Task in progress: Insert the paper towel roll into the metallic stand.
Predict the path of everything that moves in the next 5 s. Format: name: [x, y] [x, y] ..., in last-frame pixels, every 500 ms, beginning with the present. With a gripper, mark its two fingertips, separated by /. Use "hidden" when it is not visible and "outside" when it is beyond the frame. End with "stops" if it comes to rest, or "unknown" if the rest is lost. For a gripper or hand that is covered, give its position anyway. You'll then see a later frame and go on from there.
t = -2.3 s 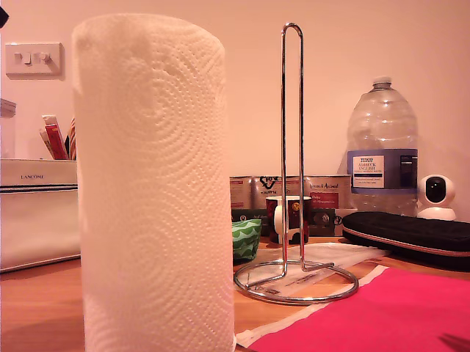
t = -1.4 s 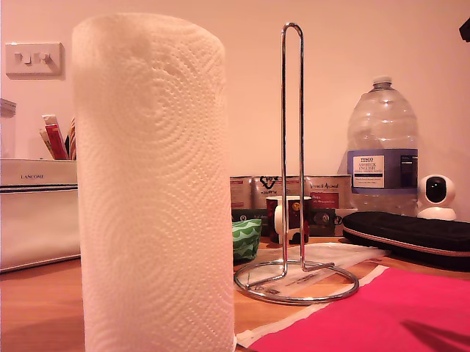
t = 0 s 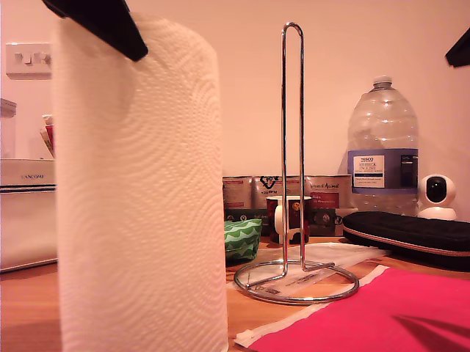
metal paper towel stand: [295, 176] [295, 176] [295, 176] [295, 176] [295, 176] [295, 176] [294, 175] [288, 172] [284, 159] [281, 146] [275, 137]
left gripper: [141, 57]/[129, 26] [136, 65]/[132, 50] [136, 65]/[133, 50] [137, 66]/[134, 50] [139, 66]/[135, 51] [139, 67]/[135, 51] [139, 67]/[135, 51] [138, 67]/[134, 52] outside outside outside
right gripper: [450, 65]/[446, 56] [362, 127]/[358, 121] [337, 174]/[335, 168] [315, 217]/[315, 211] [302, 240]/[307, 233] [291, 255]/[300, 250] [292, 254]/[299, 250] [288, 251]/[295, 247] [296, 238]/[303, 234] [304, 225]/[310, 221] [310, 215]/[316, 210]

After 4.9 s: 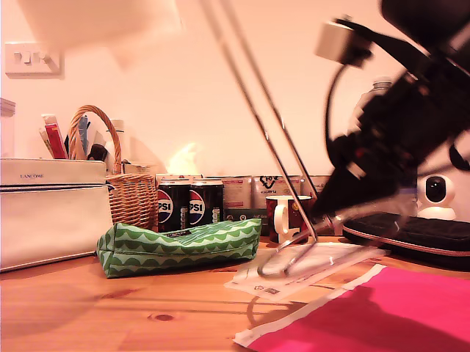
metal paper towel stand: [278, 136] [267, 144] [256, 152] [247, 143] [253, 117] [256, 107] [255, 109] [253, 111] [250, 113] [244, 102] [263, 68]
right gripper: [311, 215]/[316, 210] [309, 214]/[315, 210] [308, 213]/[313, 209] [303, 204]/[308, 200] [304, 180]/[310, 176] [306, 172]/[312, 168] [305, 175]/[311, 170] [305, 177]/[311, 173] [303, 179]/[309, 174] [291, 164]/[297, 160] [294, 114]/[301, 111]

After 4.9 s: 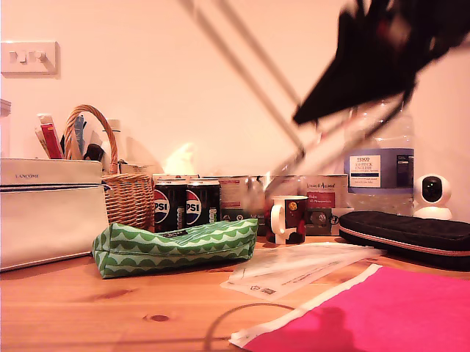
metal paper towel stand: [261, 75] [271, 47] [268, 44] [267, 59] [259, 74] [261, 82] [256, 90] [283, 60] [299, 24] [289, 14] [274, 17]
right gripper: [295, 121]/[302, 117] [290, 94]/[298, 91] [286, 94]/[294, 90] [288, 111]/[296, 106] [282, 127]/[290, 122] [289, 136]/[297, 130] [296, 144]/[304, 138] [315, 105]/[324, 100] [314, 54]/[324, 50] [294, 37]/[305, 34] [280, 43]/[291, 40]

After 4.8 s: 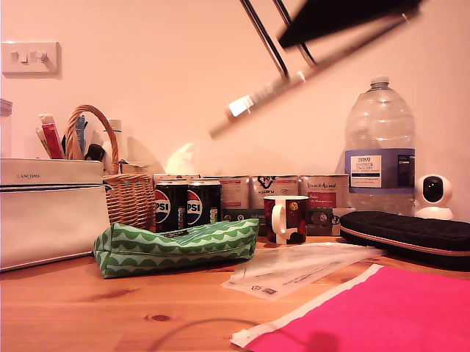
white paper towel roll: hidden hidden hidden hidden hidden [35, 1] [43, 4] [64, 11] [110, 27] [146, 53] [171, 64]
metal paper towel stand: [275, 18] [272, 16] [264, 20] [249, 35] [226, 59] [203, 94] [204, 105] [213, 120] [212, 116] [214, 122] [225, 121]
right gripper: [282, 45]/[292, 41] [278, 42]/[288, 38] [271, 49]/[281, 45] [261, 72]/[271, 68] [251, 106]/[261, 101] [246, 153]/[255, 147] [251, 164]/[261, 158] [262, 180]/[272, 173] [260, 173]/[270, 167] [265, 177]/[274, 171] [277, 167]/[285, 162]

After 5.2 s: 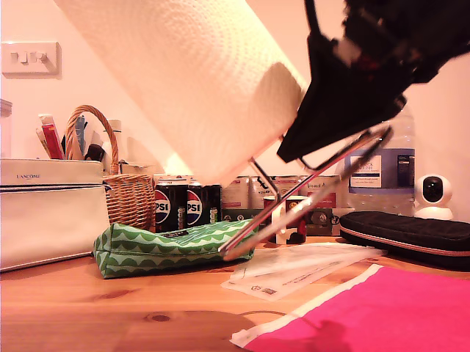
white paper towel roll: [180, 62] [192, 78] [175, 95] [171, 125] [183, 138] [209, 161] [219, 167] [241, 165] [250, 168] [256, 172] [261, 174]
metal paper towel stand: [231, 116] [228, 120] [203, 129] [188, 155] [196, 159] [212, 167] [219, 169] [242, 164] [252, 164] [259, 165] [263, 167]
left gripper: outside outside outside [150, 43]/[144, 40] [168, 59]/[162, 56] [202, 81]/[196, 78] [208, 87]/[203, 84] [225, 79]/[222, 75] [234, 80]/[231, 75] [240, 83]/[237, 78] [245, 83]/[241, 78]
right gripper: [282, 158]/[290, 153] [288, 165]/[295, 160] [252, 188]/[259, 184] [230, 232]/[237, 228] [234, 245]/[244, 238] [234, 261]/[255, 247] [276, 224]/[284, 219] [329, 120]/[327, 113] [348, 103]/[344, 95] [358, 107]/[353, 100] [360, 109]/[356, 101]

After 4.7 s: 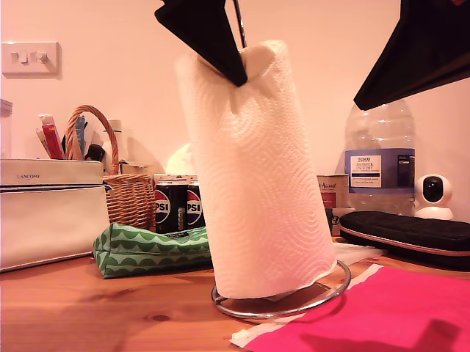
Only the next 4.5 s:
white paper towel roll: [257, 173] [264, 174] [287, 180] [286, 181] stops
metal paper towel stand: [260, 166] [265, 167] [284, 175] stops
left gripper: [242, 84]/[239, 79] [246, 83]/[242, 78] [257, 57]/[253, 54] [246, 36]/[243, 32] [238, 20]/[235, 15] outside [98, 18]/[95, 12] [65, 9]/[62, 5] [18, 4]/[16, 1] outside
right gripper: [360, 108]/[355, 100] [361, 109]/[356, 102] [361, 109]/[356, 102] [358, 106]/[354, 98] [357, 99]/[352, 92] [372, 79]/[369, 72] [421, 55]/[418, 48] outside outside outside

